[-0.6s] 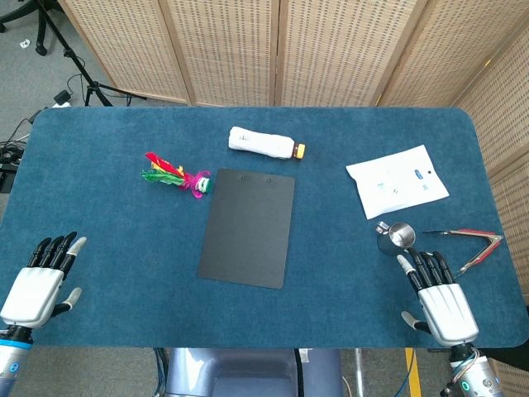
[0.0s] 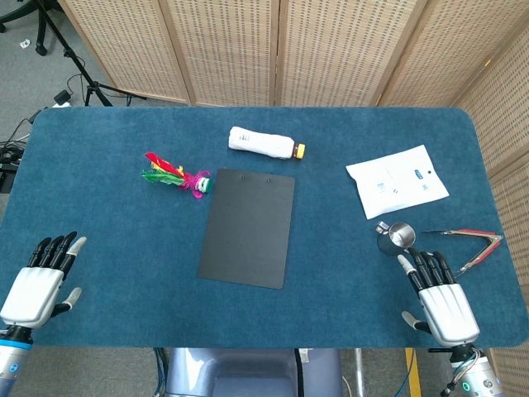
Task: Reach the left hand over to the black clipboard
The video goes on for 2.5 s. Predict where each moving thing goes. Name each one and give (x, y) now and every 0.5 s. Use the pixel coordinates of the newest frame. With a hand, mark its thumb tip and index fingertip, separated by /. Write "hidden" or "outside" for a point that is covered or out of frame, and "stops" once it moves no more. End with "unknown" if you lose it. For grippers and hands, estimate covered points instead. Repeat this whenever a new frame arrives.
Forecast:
left hand: (79, 289)/(85, 238) (79, 288)/(86, 238) (92, 253)/(105, 216) (143, 232)/(165, 203) (181, 233)/(203, 214) (212, 238)/(234, 222)
right hand: (403, 313)/(398, 256) (403, 312)/(398, 256) (402, 312)/(397, 256) (403, 311)/(399, 255) (407, 309)/(405, 251) (412, 307)/(412, 249)

